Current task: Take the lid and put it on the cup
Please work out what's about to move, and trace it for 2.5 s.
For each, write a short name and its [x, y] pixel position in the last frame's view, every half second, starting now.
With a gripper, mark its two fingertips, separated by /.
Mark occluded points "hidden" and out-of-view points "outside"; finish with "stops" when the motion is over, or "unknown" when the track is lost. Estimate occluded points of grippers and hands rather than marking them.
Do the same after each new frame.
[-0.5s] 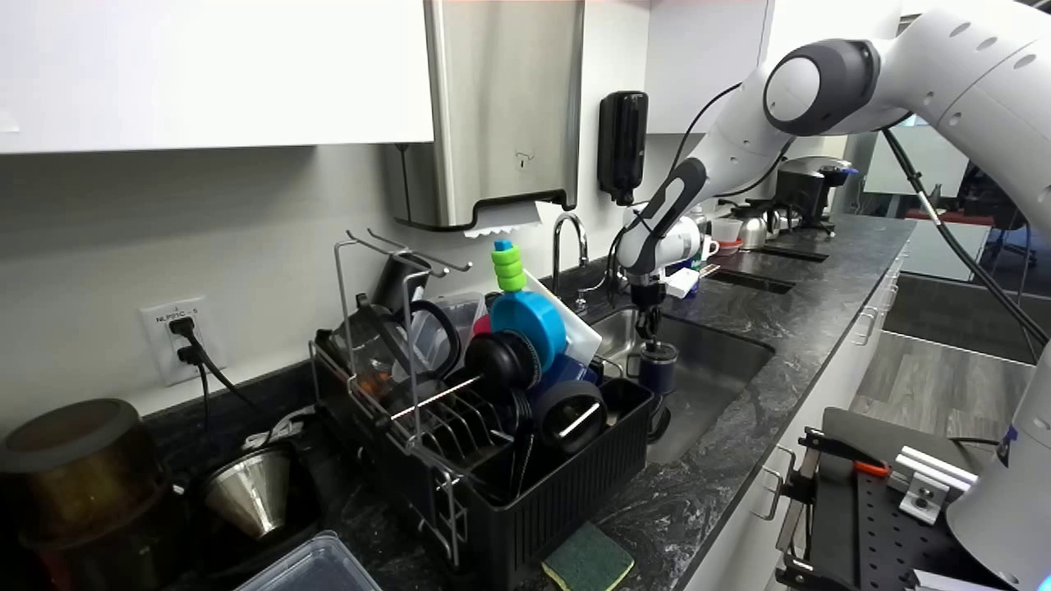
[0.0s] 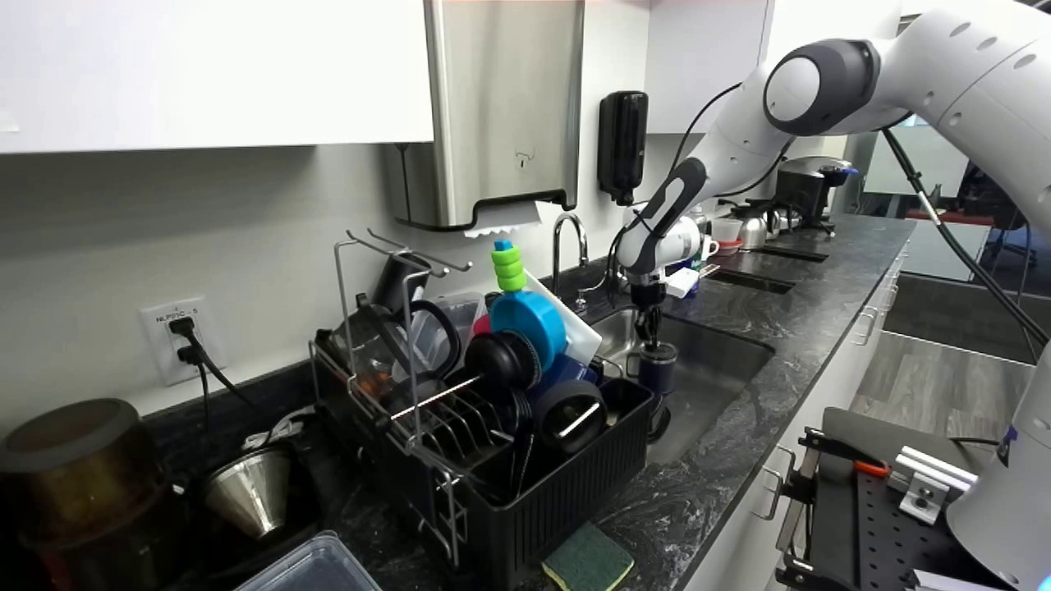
gripper: [654, 348]/[651, 352] [660, 341]/[656, 346] [661, 333]/[653, 345] [663, 316]/[652, 331] [668, 307]/[657, 323] [670, 303]/[660, 319]

